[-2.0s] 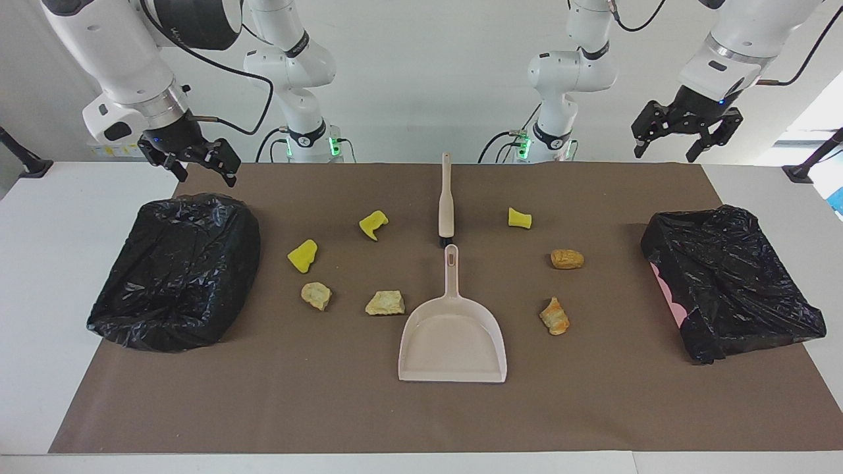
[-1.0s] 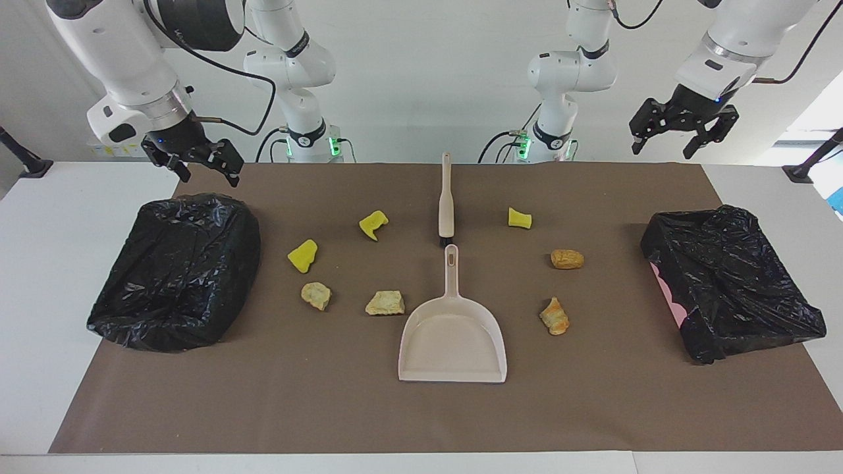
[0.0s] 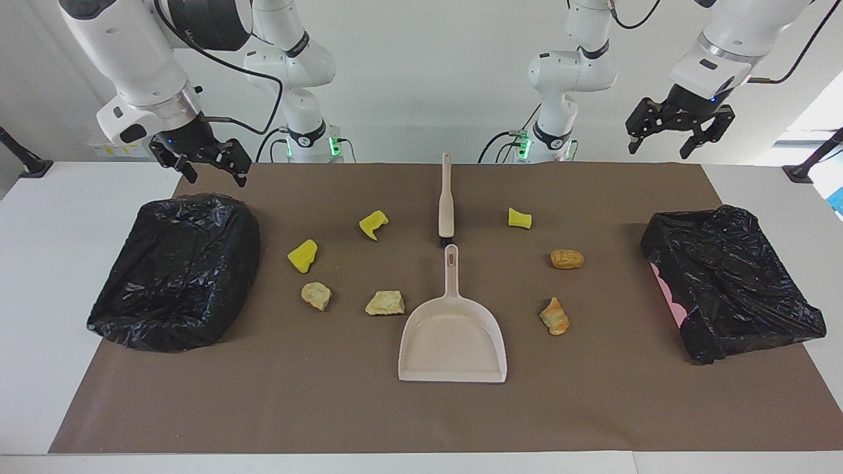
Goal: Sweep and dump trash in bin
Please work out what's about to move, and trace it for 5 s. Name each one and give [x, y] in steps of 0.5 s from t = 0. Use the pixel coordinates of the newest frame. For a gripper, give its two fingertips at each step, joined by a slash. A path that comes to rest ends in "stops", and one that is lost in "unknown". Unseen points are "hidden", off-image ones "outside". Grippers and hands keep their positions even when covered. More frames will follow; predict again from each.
beige dustpan: [452, 327] [452, 327] [452, 327] [452, 327] [452, 327] [452, 327] [452, 327] [450, 327] [448, 328] [448, 317] [435, 305]
beige hand brush: [447, 201] [447, 201] [447, 201] [447, 201] [447, 201] hidden hidden hidden [524, 184] [532, 184] [518, 192]
robot's left gripper: [635, 151]/[683, 154] [601, 151]/[647, 156] [505, 159]/[545, 165] [451, 161]/[485, 167] [433, 169]/[463, 174] [436, 175]/[454, 178] [447, 173]/[456, 174] [478, 166]/[487, 166] [500, 152]/[508, 148] [499, 162]/[506, 156] [483, 180]/[487, 174]
robot's right gripper: [196, 180]/[242, 183] [221, 193]/[267, 194] [263, 224]/[309, 225] [321, 255]/[364, 259] [372, 268]/[412, 276] [428, 281]/[465, 288] [441, 278]/[471, 283] [444, 280]/[462, 283] [441, 282]/[453, 282] [433, 266]/[446, 266] [396, 257]/[409, 251]

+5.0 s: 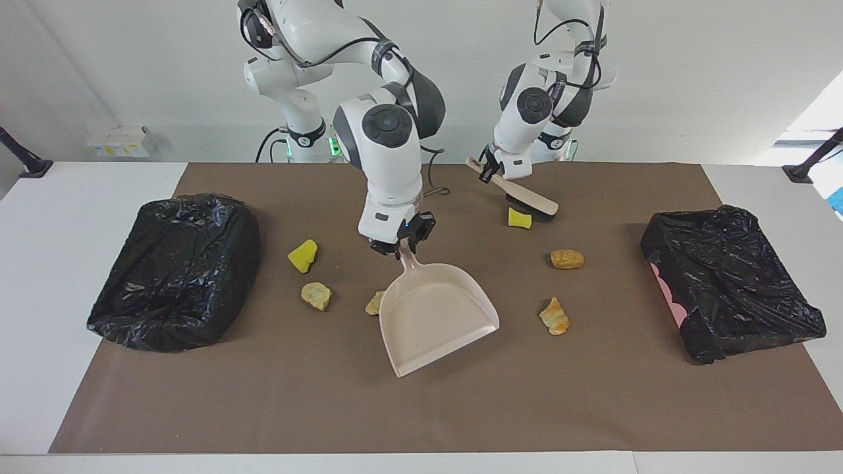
beige dustpan: [435, 305] [415, 288] [407, 268] [409, 256] [414, 246] [414, 244] [416, 246] [419, 246] [425, 246] stops
beige hand brush: [518, 192] [517, 216] [527, 237] [549, 240] [580, 236] [614, 249] [586, 253] [543, 250] [488, 238] [480, 235] [543, 267]
yellow sponge chunk: [519, 219] [524, 238] [531, 262] [533, 270] [533, 270] [533, 270] [533, 270] [504, 266] [445, 251] [423, 245] [423, 245]
brown oval nugget: [566, 259] [567, 260] [574, 267] [578, 272] [575, 271] [573, 271] [565, 272] [529, 270] [468, 258] [447, 253] [447, 253]
robot's left gripper: [483, 180]/[487, 174] [482, 210]/[484, 202] [489, 234]/[491, 226] [499, 223]/[503, 215] [546, 207]/[553, 201] [593, 216]/[603, 214] [570, 221]/[579, 219] [528, 223]/[538, 222] [475, 205]/[484, 205] [457, 193]/[466, 194] [532, 231]/[542, 232]
robot's right gripper: [396, 257]/[409, 251] [360, 256]/[369, 246] [352, 251]/[357, 240] [365, 245]/[367, 234] [374, 243]/[375, 232] [374, 242]/[374, 232] [375, 241]/[376, 231] [381, 239]/[383, 229] [385, 239]/[387, 229] stops

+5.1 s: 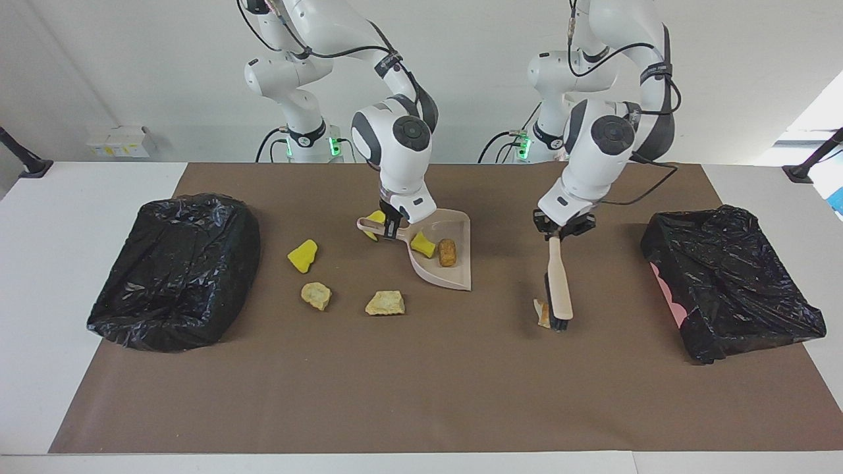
beige dustpan: [428, 246] [428, 246] [428, 246] [428, 246] [428, 246] [427, 248] [424, 252] [400, 255] [360, 258] [307, 257] [268, 240]
beige hand brush: [557, 275] [594, 303] [568, 288] [508, 260] [481, 240] [488, 235] [499, 229] [474, 206] [462, 186] [457, 182] [457, 182]
yellow sponge chunk: [423, 245] [423, 245] [423, 245] [422, 244] [420, 244] [419, 245] [418, 249] [392, 254] [352, 257] [301, 256] [261, 239]
brown oval nugget: [447, 253] [447, 253] [447, 253] [445, 253] [442, 253] [439, 254] [436, 258] [413, 263] [375, 266] [324, 265] [284, 248]
orange pastry piece: [551, 316] [551, 316] [537, 308] [484, 267] [460, 247] [457, 249] [454, 253] [433, 255] [396, 256] [348, 255] [310, 236]
robot's left gripper: [546, 238]/[557, 239] [600, 270]/[611, 273] [578, 254]/[588, 258] [520, 227]/[529, 231] [485, 207]/[493, 211] [485, 203]/[494, 204] [487, 195]/[497, 195] [461, 175]/[470, 175] [451, 159]/[459, 158] [446, 158]/[454, 157] [438, 158]/[460, 157]
robot's right gripper: [389, 239]/[391, 229] [389, 239]/[391, 229] [389, 239]/[391, 229] [389, 239]/[391, 229] [389, 239]/[391, 229] [388, 239]/[390, 229] [383, 244]/[385, 234] [356, 251]/[359, 240] [308, 255]/[310, 244] [254, 258]/[257, 246] [210, 239]/[214, 227]

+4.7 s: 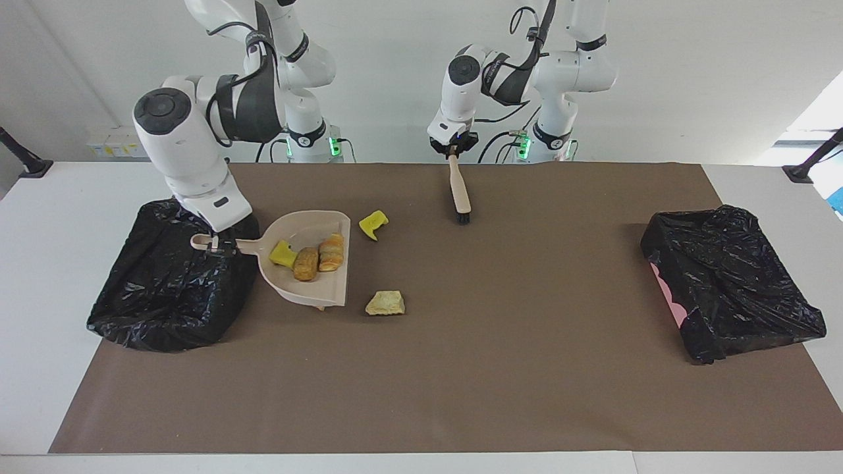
beige dustpan: [288, 255] [255, 231] [207, 220] [135, 217] [112, 215] [108, 207] [98, 197] [144, 207] [217, 231] [293, 254] [354, 275]
yellow sponge chunk: [283, 254] [248, 230] [200, 219] [127, 212] [111, 212] [154, 217] [162, 217] hidden [163, 217] stops
brown oval nugget: [306, 263] [271, 239] [223, 228] [151, 225] [136, 227] [169, 245] [158, 243] stops
orange pastry piece: [331, 253] [298, 226] [250, 215] [182, 216] [182, 233] [192, 240] [194, 240] hidden [195, 240] stops
robot's left gripper: [445, 158]/[455, 157] [433, 157]/[462, 157] [458, 179]/[493, 181] [549, 201]/[592, 207] [616, 182]/[665, 190] [637, 168]/[688, 177] stops
robot's right gripper: [235, 254]/[239, 242] [197, 230]/[201, 218] [148, 220]/[153, 208] [69, 205]/[76, 193] [40, 195]/[48, 183] [49, 180]/[58, 169] [22, 155]/[31, 144] [85, 179]/[93, 168] [160, 206]/[168, 196] [244, 217]/[254, 208] [325, 231]/[337, 226]

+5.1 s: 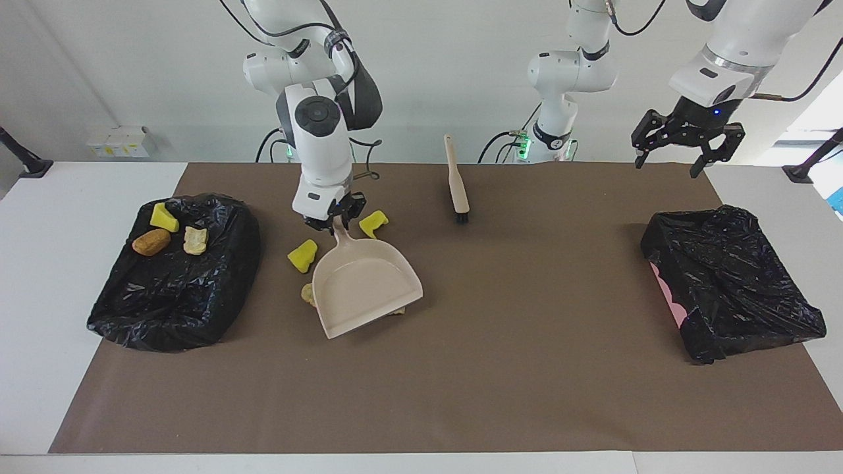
beige dustpan: [362, 278] [421, 293] [462, 303] [464, 304] [464, 304] [464, 304] [464, 304] [464, 304] [464, 304] [465, 304] [480, 302]
beige hand brush: [457, 182] [457, 182] hidden hidden hidden hidden [457, 182] [457, 182] hidden hidden [429, 186]
robot's left gripper: [642, 165]/[693, 173] [642, 165]/[693, 173] [642, 165]/[692, 173] [641, 164]/[692, 172] [633, 167]/[684, 175] [561, 205]/[608, 212] [486, 239]/[527, 241] [442, 253]/[478, 253] [444, 250]/[466, 250] [456, 249]/[468, 249] [502, 241]/[514, 245]
robot's right gripper: [335, 233]/[347, 229] [399, 246]/[412, 243] [448, 257]/[460, 257] [442, 262]/[471, 261] [430, 228]/[467, 226] [439, 187]/[473, 185] [436, 166]/[466, 165] [438, 162]/[463, 161] [446, 162]/[457, 161] [447, 162]/[455, 162] [428, 158]/[437, 159]

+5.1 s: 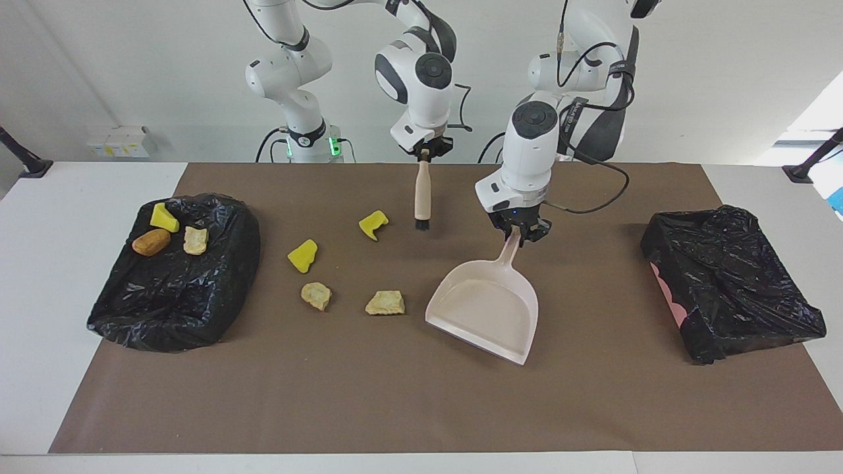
beige dustpan: [485, 302] [490, 287] [483, 265] [478, 262] [476, 259] [478, 256] stops
beige hand brush: [423, 187] [358, 210] [299, 233] [292, 240] [324, 242] [379, 242] [423, 244] [413, 251] [339, 267] [280, 289] [304, 300]
yellow sponge wedge: [303, 255] [303, 255] [303, 255] [308, 255] [342, 253] [395, 249] [449, 242] [476, 238] stops
flat pale bread chunk: [385, 303] [385, 303] [385, 303] [385, 303] [385, 303] [385, 303] [385, 303] [382, 304] [350, 313] stops
robot's left gripper: [509, 240]/[521, 245] [540, 240]/[549, 249] [538, 233]/[543, 243] [530, 236]/[534, 246] [530, 237]/[533, 247] [530, 235]/[533, 244] stops
robot's right gripper: [421, 159]/[430, 160] [364, 177]/[373, 179] [305, 200]/[315, 202] [282, 208]/[291, 210] [323, 218]/[332, 219] [371, 222]/[379, 221] [424, 218]/[433, 216] [408, 224]/[417, 222] [334, 235]/[344, 234] [262, 258]/[272, 256] [283, 272]/[292, 269]

